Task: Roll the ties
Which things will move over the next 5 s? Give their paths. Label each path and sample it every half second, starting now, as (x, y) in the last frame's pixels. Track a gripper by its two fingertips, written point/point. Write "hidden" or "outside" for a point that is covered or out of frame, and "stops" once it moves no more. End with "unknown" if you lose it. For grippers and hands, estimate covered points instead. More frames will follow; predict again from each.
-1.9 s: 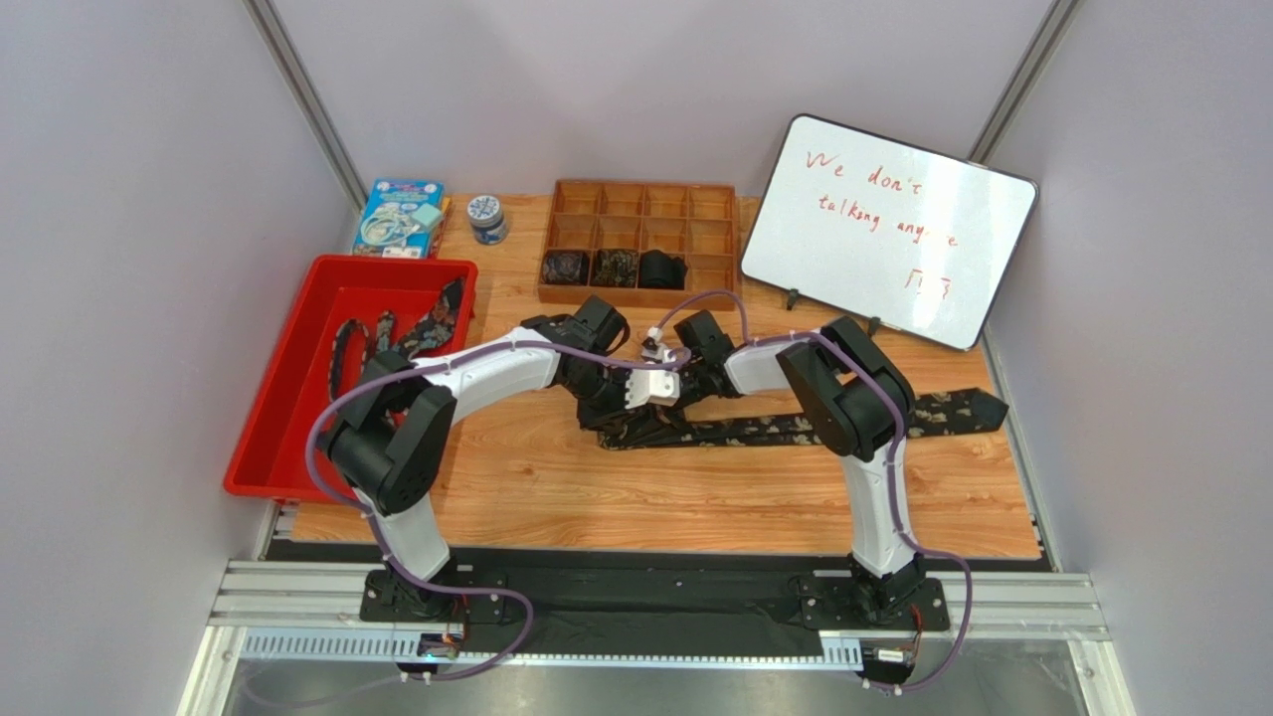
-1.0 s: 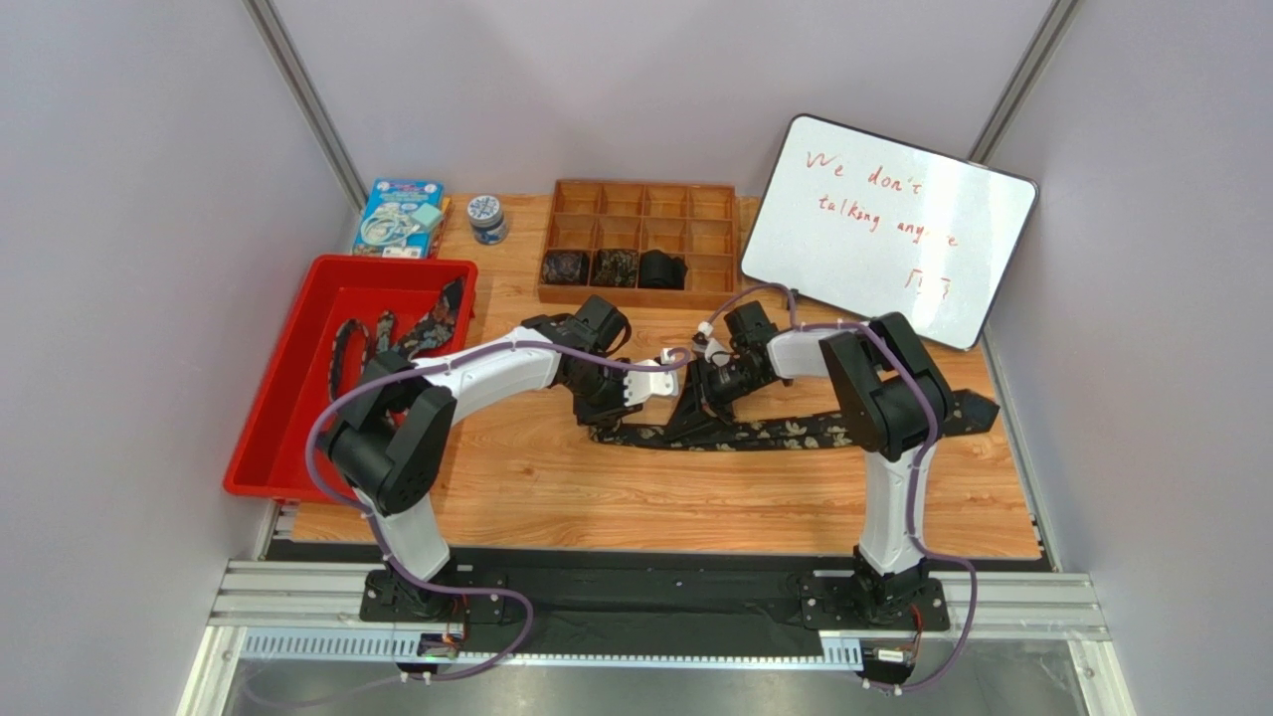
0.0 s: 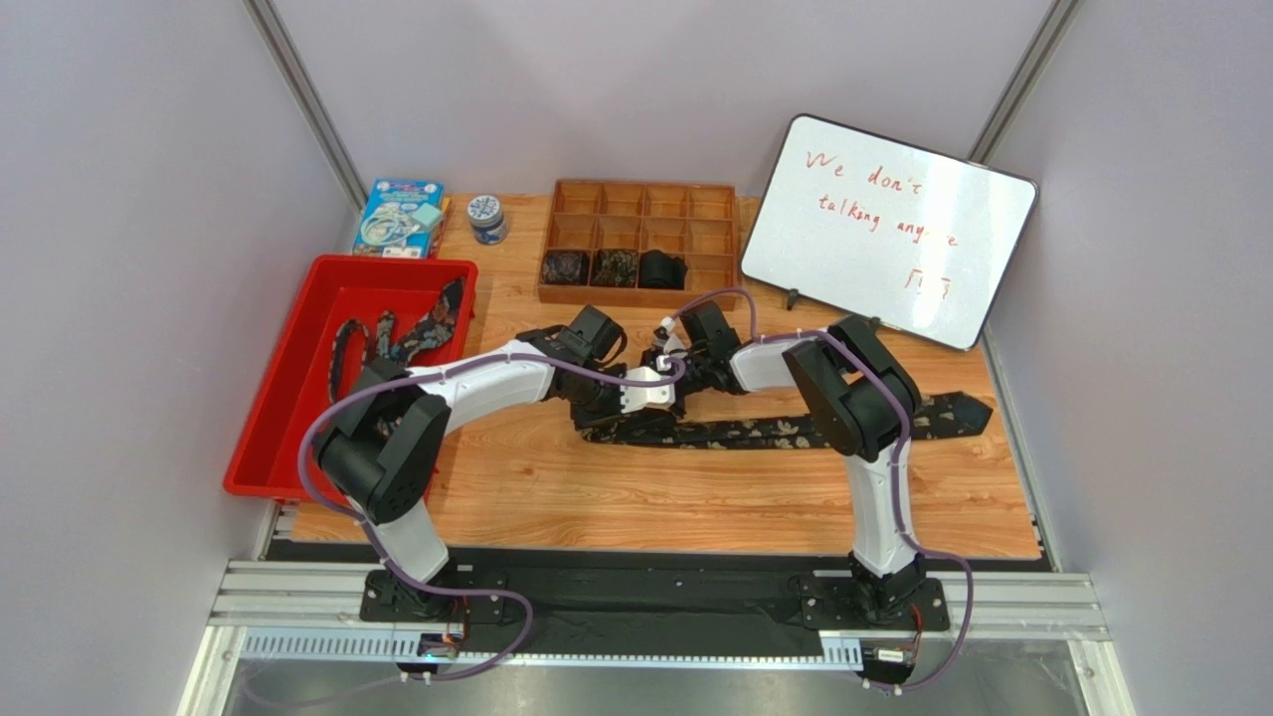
robot's left gripper: (608, 420)/(608, 427) (605, 416)/(606, 430) (587, 395)/(591, 443) (599, 412)/(603, 452) (602, 426)/(603, 434) (595, 415)/(596, 447) (600, 403)/(603, 436) (611, 408)/(612, 435) (619, 417)/(619, 433) (633, 419)/(632, 435) (634, 428)/(633, 438)
robot's right gripper: (611, 417)/(620, 426) (608, 421)/(608, 421) (609, 426)/(609, 426) (608, 425)/(608, 425) (610, 421)/(610, 421) (628, 423)/(628, 423) (633, 426)/(633, 426) (635, 427)/(635, 427) (634, 427)/(634, 427) (634, 429)/(634, 429) (644, 431)/(646, 432)

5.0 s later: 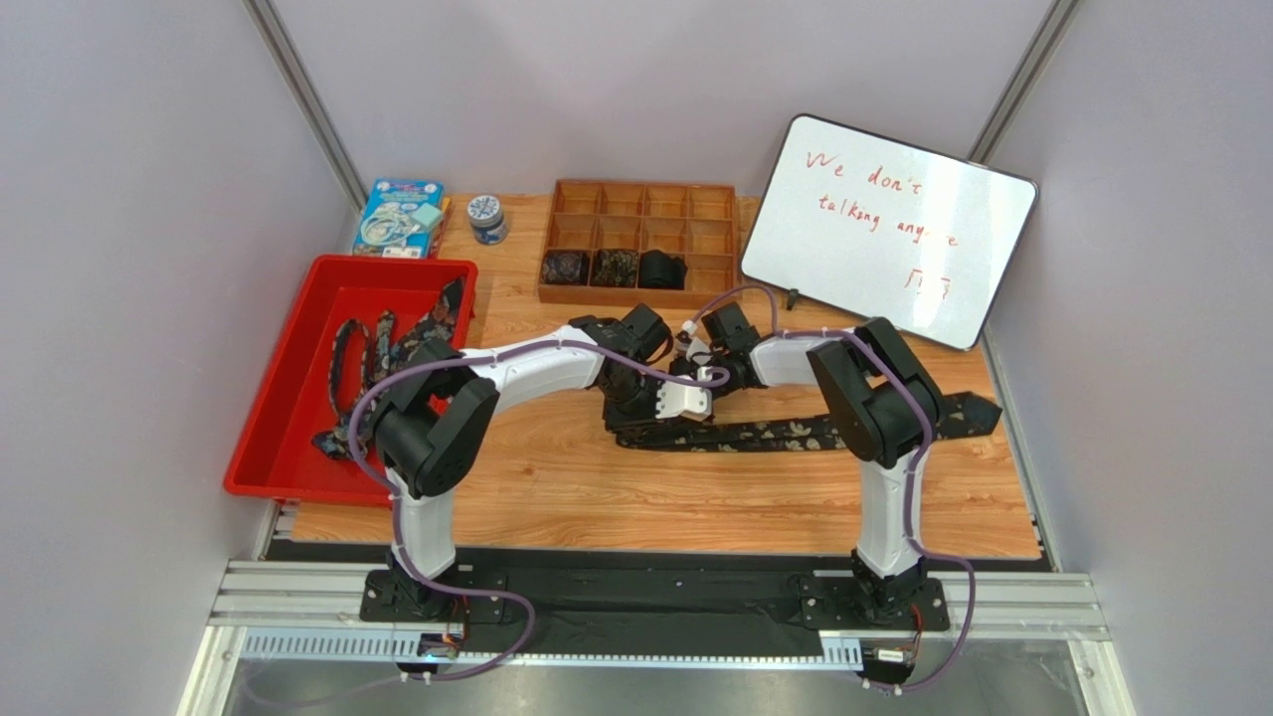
robot's left gripper: (634, 428)/(633, 438) (634, 428)/(633, 438) (634, 428)/(633, 439) (616, 405)/(616, 450) (638, 413)/(635, 457) (639, 431)/(638, 439) (625, 416)/(622, 451) (635, 403)/(634, 433) (631, 413)/(637, 461) (659, 402)/(669, 447) (661, 435)/(666, 471)
robot's right gripper: (647, 430)/(648, 432) (655, 420)/(666, 429) (646, 428)/(652, 432) (648, 433)/(648, 433) (650, 435)/(650, 435) (654, 432)/(654, 432) (659, 431)/(659, 431) (658, 425)/(658, 425) (670, 441)/(670, 441) (680, 446)/(680, 446) (682, 447)/(682, 447)

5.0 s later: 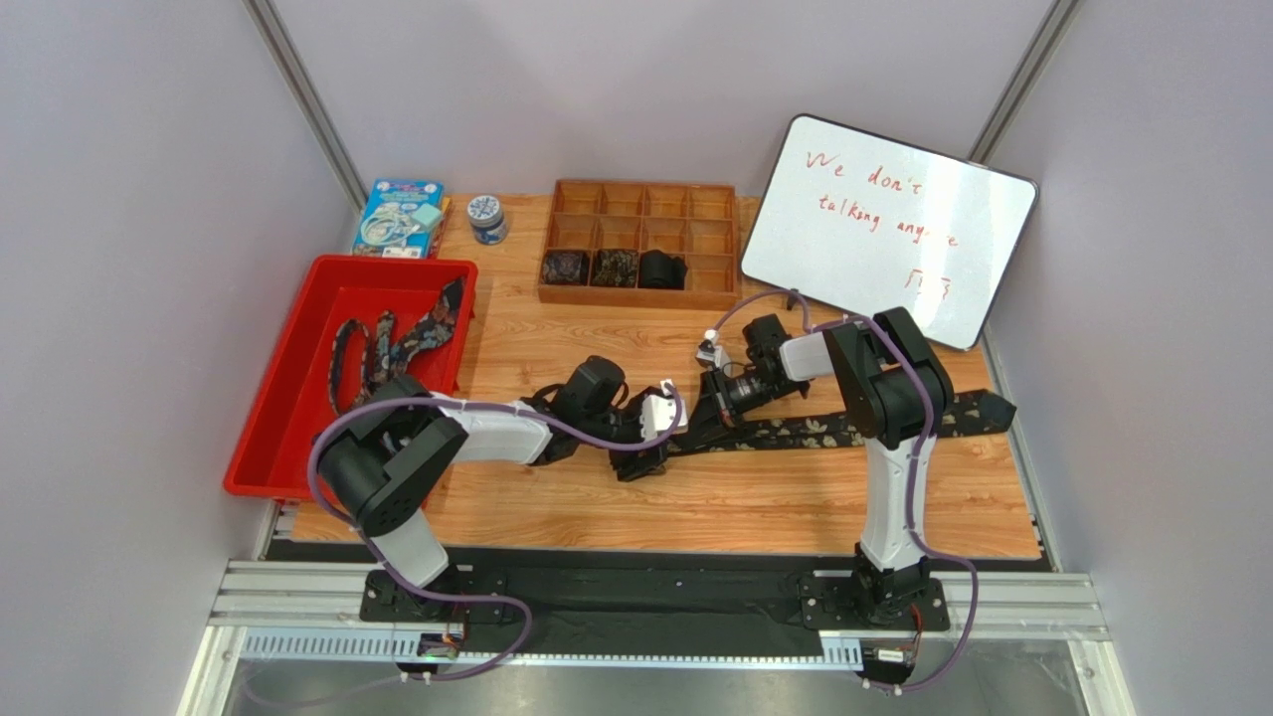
robot's left gripper: (661, 435)/(666, 471) (677, 442)/(678, 448) (679, 438)/(680, 444) (681, 437)/(681, 443) (680, 434)/(681, 446) (680, 435)/(681, 444) (680, 436)/(681, 445) (673, 428)/(677, 456) (674, 422)/(681, 454) (694, 421)/(697, 437) (687, 426)/(689, 434)
robot's right gripper: (682, 447)/(682, 447) (693, 444)/(699, 449) (702, 427)/(713, 435) (685, 430)/(692, 436) (692, 434)/(692, 434) (689, 422)/(701, 431) (682, 432)/(682, 433) (695, 433)/(695, 433) (707, 426)/(707, 426) stops

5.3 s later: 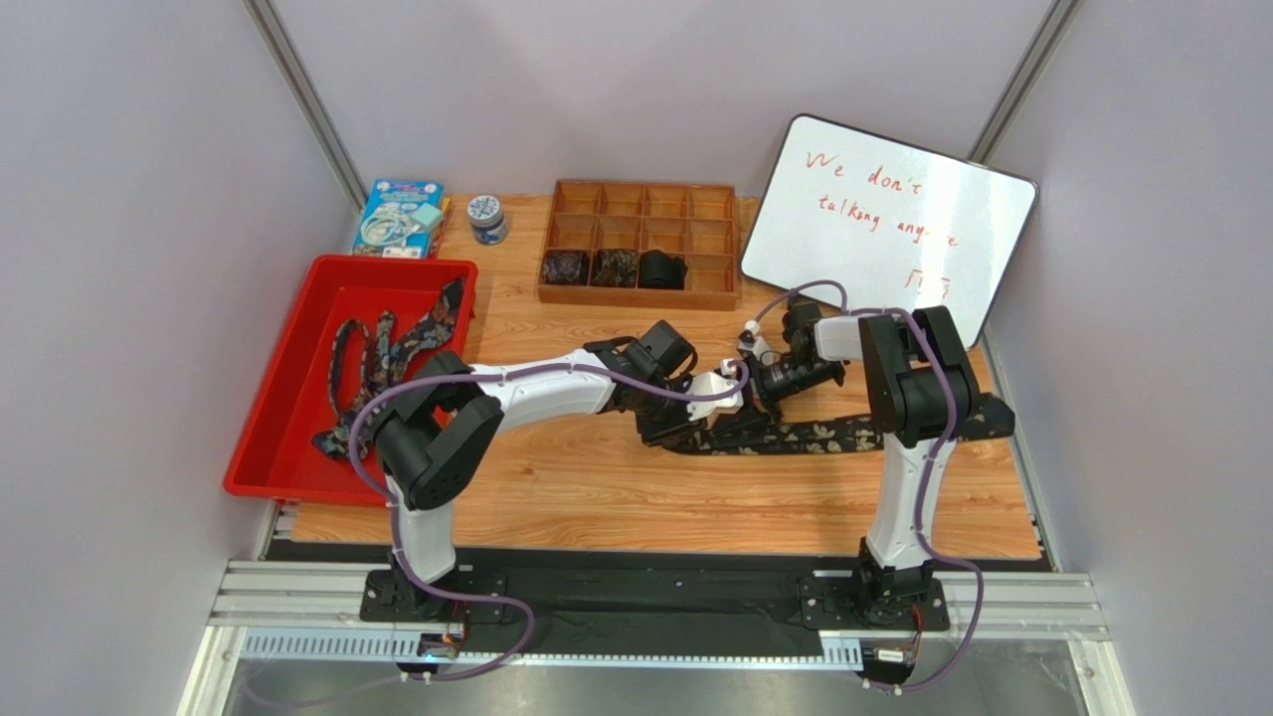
robot's left gripper: (672, 428)/(674, 444) (668, 442)/(668, 442) (673, 441)/(673, 441) (671, 433)/(673, 448) (658, 426)/(662, 463) (665, 434)/(665, 441) (693, 427)/(693, 434) (694, 432)/(694, 438) (704, 432)/(704, 437) (704, 431)/(704, 438) (670, 417)/(675, 453)

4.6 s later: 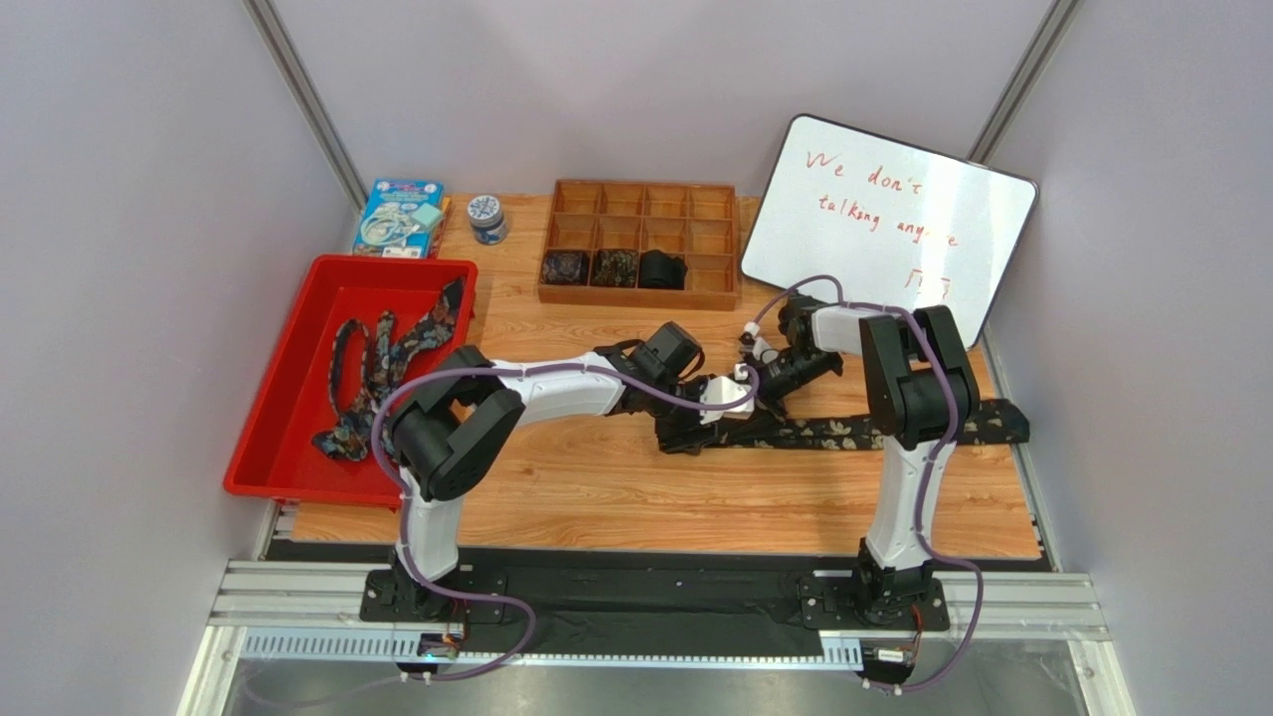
black floral tie: (865, 430) (859, 430) (844, 430) (832, 429) stops
robot's left gripper: (697, 426)/(697, 453) (678, 415)/(684, 452) (695, 428)/(696, 435) (661, 447)/(661, 452) (674, 449)/(675, 454) (668, 447)/(669, 451) (668, 445)/(669, 451) (678, 418)/(683, 459) (696, 442)/(695, 468) (687, 443)/(687, 447) (687, 443)/(687, 447)
robot's right gripper: (721, 434)/(721, 434) (723, 430)/(723, 430) (722, 430)/(722, 430) (682, 441)/(682, 441) (685, 439)/(685, 439) (698, 448)/(698, 448) (705, 452)/(705, 452) (707, 455)/(707, 455) (706, 453)/(706, 453) (701, 438)/(701, 438) (701, 437)/(704, 438)

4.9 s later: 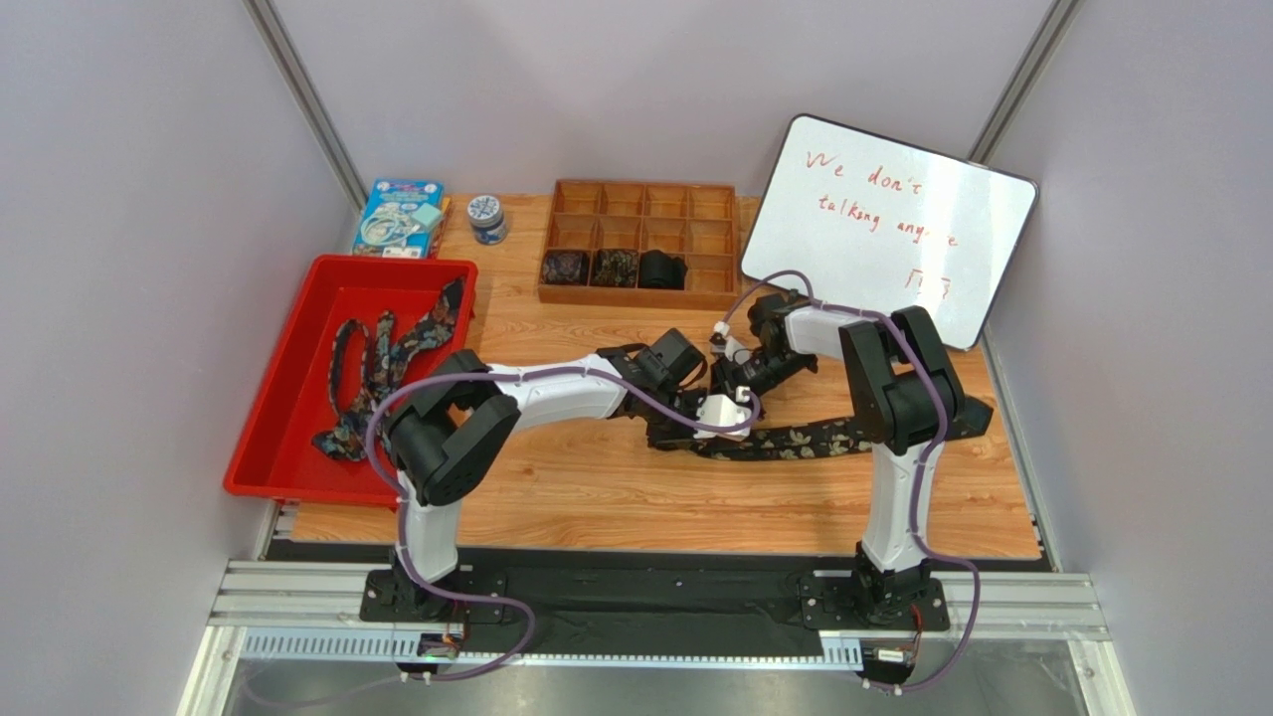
black floral tie: (831, 436) (831, 436) (829, 437) (827, 438) (830, 437) (834, 436) (837, 438) (847, 440) (866, 443) stops
robot's left gripper: (687, 443)/(686, 446) (686, 444)/(686, 448) (686, 444)/(686, 447) (664, 426)/(664, 457) (668, 430)/(669, 446) (699, 438)/(700, 447) (703, 436)/(706, 449) (712, 436)/(713, 442) (724, 432)/(725, 438) stops
robot's right gripper: (700, 438)/(702, 439) (703, 432)/(710, 437) (701, 433)/(705, 436) (711, 441)/(711, 441) (710, 442)/(710, 442) (708, 443)/(708, 443) (708, 443)/(708, 443) (720, 434)/(723, 435) (738, 408)/(752, 415) (745, 409)/(760, 420) (753, 429)/(753, 429)

